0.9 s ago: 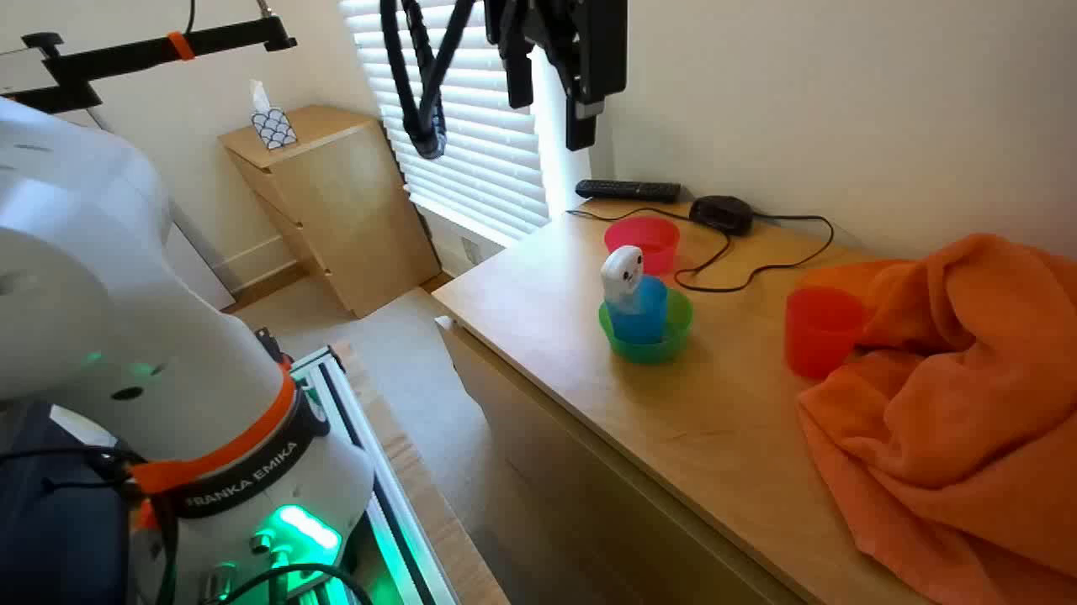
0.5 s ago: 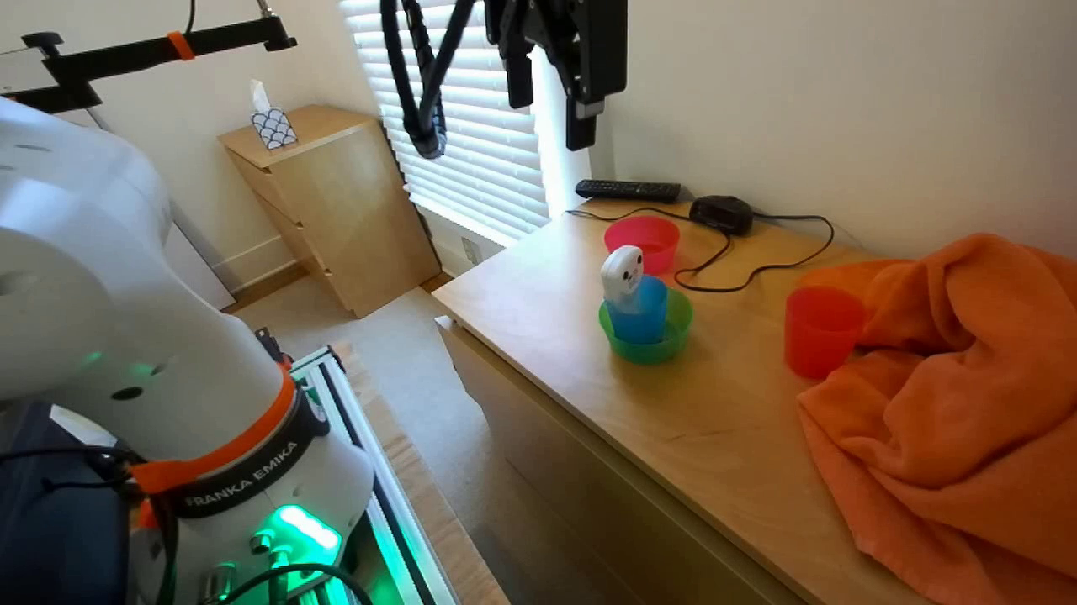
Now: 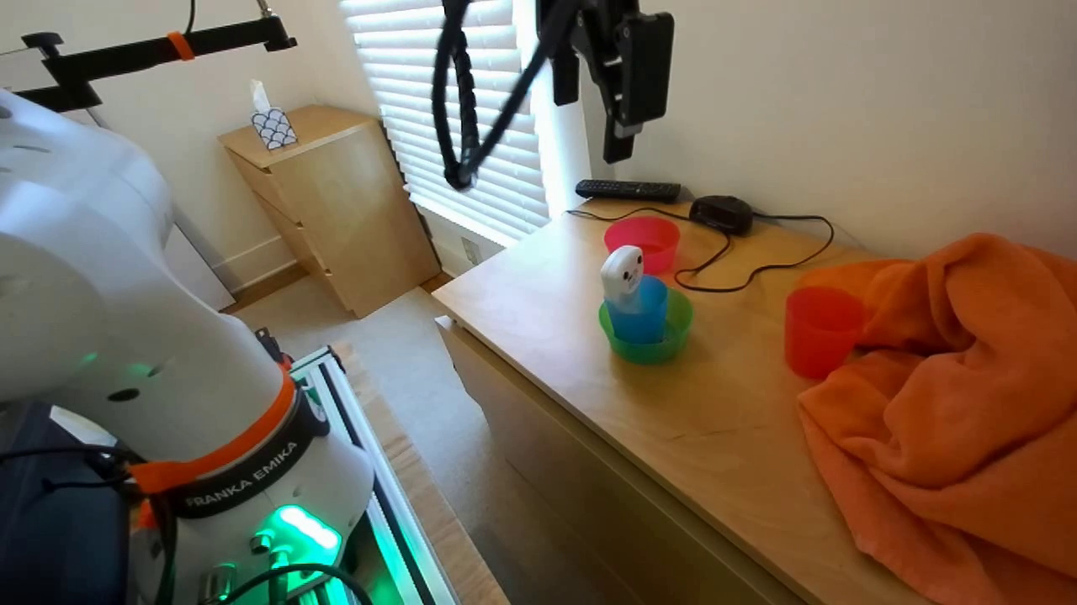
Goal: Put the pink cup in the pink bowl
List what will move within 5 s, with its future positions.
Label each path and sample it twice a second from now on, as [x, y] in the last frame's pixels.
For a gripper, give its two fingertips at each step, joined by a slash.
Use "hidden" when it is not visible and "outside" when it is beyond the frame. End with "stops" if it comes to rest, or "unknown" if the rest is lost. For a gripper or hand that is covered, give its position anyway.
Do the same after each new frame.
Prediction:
pink cup: [823, 331] [823, 331] [823, 331] [823, 331] [823, 331] [821, 332] [814, 320] [810, 261] [719, 162] [670, 136] [653, 161]
black robot gripper: [565, 102]/[616, 158] [651, 154]/[690, 218] [730, 218]/[758, 288] [795, 280]/[815, 352] [827, 305]/[845, 370] [829, 329]/[835, 358] [821, 326]/[823, 335] [821, 265]/[824, 273] [733, 156]/[737, 163] [685, 127]/[690, 134] [669, 155]/[672, 162]

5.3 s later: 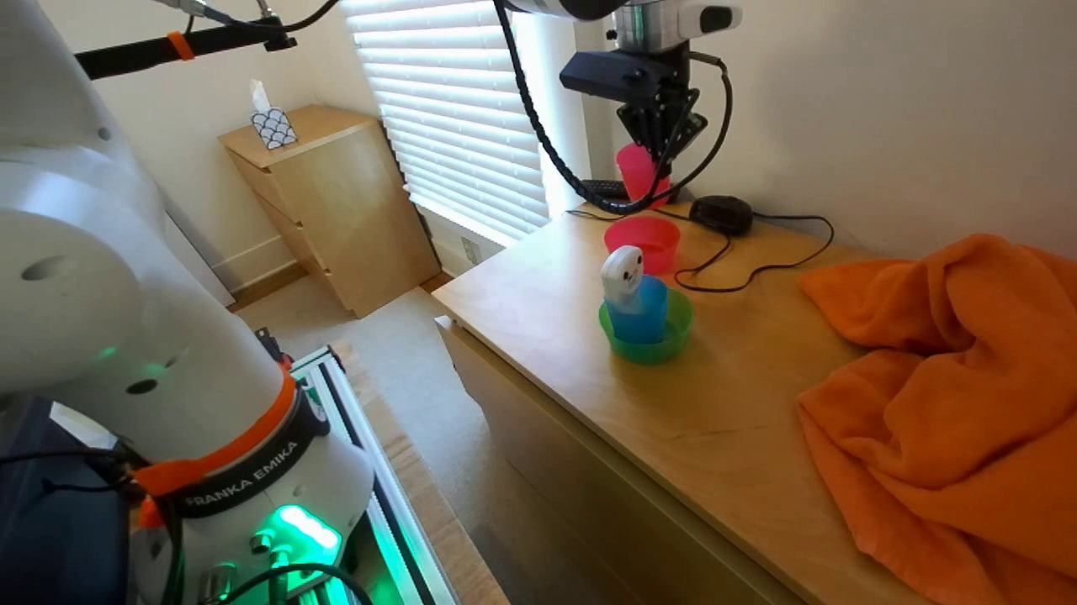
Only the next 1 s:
pink cup: [644, 175] [641, 199] [638, 224]
black robot gripper: [660, 170]/[663, 176] [656, 194]/[659, 201] [652, 219]/[655, 225]

